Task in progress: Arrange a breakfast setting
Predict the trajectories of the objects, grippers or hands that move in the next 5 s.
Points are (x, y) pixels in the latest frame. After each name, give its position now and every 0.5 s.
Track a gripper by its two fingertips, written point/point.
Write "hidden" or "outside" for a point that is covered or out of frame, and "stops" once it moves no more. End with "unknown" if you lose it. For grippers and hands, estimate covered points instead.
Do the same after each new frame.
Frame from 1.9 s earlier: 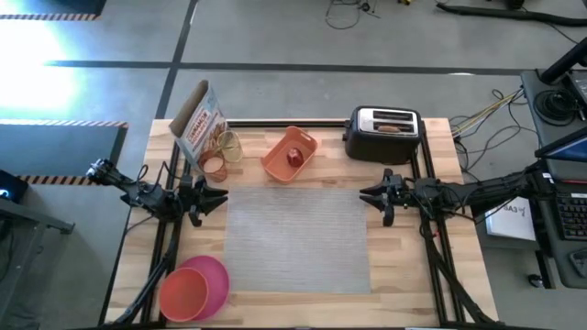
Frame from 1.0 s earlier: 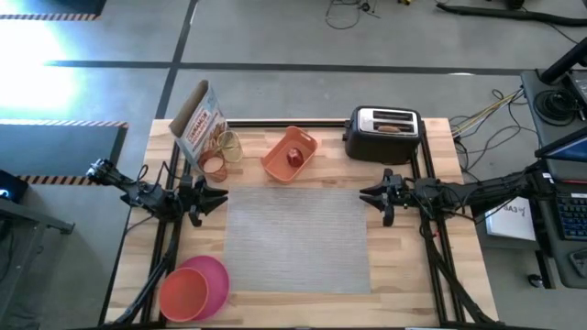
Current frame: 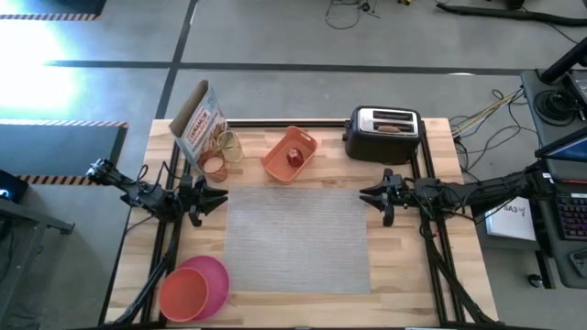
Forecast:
robot's left gripper: (228, 193)/(228, 198) (228, 193)/(228, 198) (228, 193)/(228, 198) (228, 193)/(228, 198) (228, 193)/(228, 198) (228, 190)/(228, 195) (227, 188)/(228, 193) (226, 185)/(226, 189) (224, 182)/(223, 186) (225, 170)/(228, 176) (246, 179)/(250, 187)

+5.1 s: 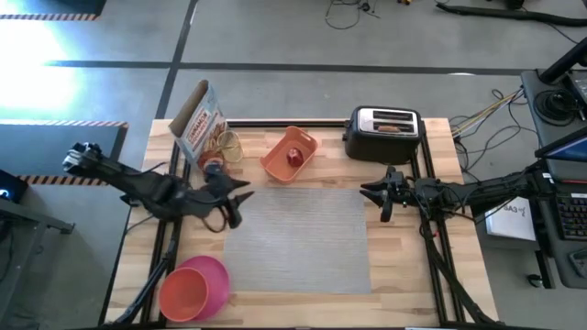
orange plastic basket: (289, 155) (289, 155) (289, 155) (289, 155) (278, 153) (270, 148) (295, 181) (296, 200) (303, 201) (309, 202) (315, 205)
red apple: (294, 158) (294, 158) (294, 158) (294, 158) (283, 159) (267, 149) (290, 172) (291, 192) (305, 189) (311, 191) (313, 195)
robot's left gripper: (252, 184)/(255, 191) (265, 181)/(266, 189) (281, 172)/(282, 180) (282, 174)/(284, 184) (279, 178)/(280, 181) (281, 175)/(281, 175) (293, 206)/(293, 206) (286, 234)/(286, 234) (293, 233)/(293, 233) (299, 237)/(299, 237) (305, 233)/(305, 233)
robot's right gripper: (359, 191)/(360, 187) (359, 191)/(360, 187) (359, 191)/(360, 187) (359, 191)/(360, 187) (359, 191)/(360, 187) (362, 212)/(361, 209) (370, 228)/(367, 225) (360, 204)/(359, 201) (365, 172)/(367, 170) (363, 177)/(364, 176) (359, 194)/(360, 191)

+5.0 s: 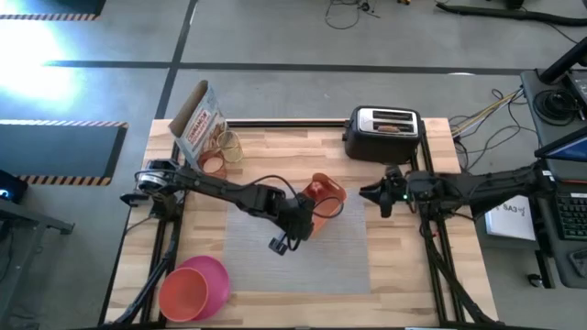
orange plastic basket: (315, 205) (317, 204) (320, 202) (323, 204) (326, 207) (329, 210) (332, 210) (343, 212) (375, 217) (395, 236) (400, 263)
red apple: (313, 195) (320, 195) (327, 195) (331, 196) (332, 197) (334, 198) (337, 197) (351, 201) hidden hidden hidden
robot's left gripper: (305, 233)/(305, 233) (306, 233)/(306, 233) (310, 230)/(310, 230) (312, 234)/(312, 234) (315, 234)/(315, 234) (315, 236)/(315, 236) (318, 234)/(316, 236) (318, 232)/(313, 239) (317, 235)/(312, 242) (308, 237)/(302, 243) (308, 229)/(303, 235)
robot's right gripper: (359, 194)/(360, 191) (364, 194)/(364, 193) (359, 207)/(358, 197) (353, 211)/(351, 203) (352, 219)/(349, 211) (352, 219)/(351, 218) (352, 219)/(351, 219) (365, 221)/(365, 221) (372, 238)/(372, 238) (393, 255)/(393, 255) (390, 290)/(390, 290)

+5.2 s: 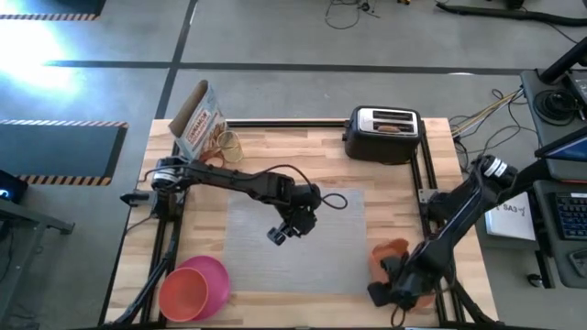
orange plastic basket: (402, 273) (406, 288) (411, 293) (409, 292) (406, 292) (406, 295) stops
robot's left gripper: (306, 230)/(300, 235) (304, 237)/(298, 242) (300, 245)/(293, 250) stops
robot's right gripper: (390, 304)/(391, 304) (390, 321)/(390, 321) (401, 326)/(401, 326) outside/(406, 328) outside (390, 299)/(393, 296) (391, 274)/(392, 271) (381, 264)/(382, 261) (381, 268)/(382, 264) stops

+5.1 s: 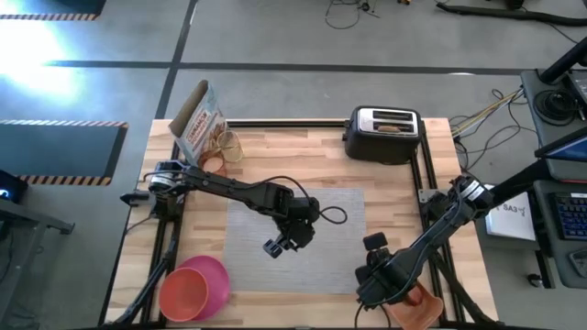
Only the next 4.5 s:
orange plastic basket: (408, 299) (408, 298) (409, 299) (416, 299) (420, 298) stops
robot's right gripper: (383, 270)/(380, 262) (381, 269)/(378, 265) (384, 270)/(384, 270) (400, 269)/(400, 269) (409, 270)/(409, 270) (416, 263)/(416, 262) (410, 266)/(410, 265) (409, 273)/(411, 266) (409, 270)/(412, 264) (411, 268)/(416, 259)

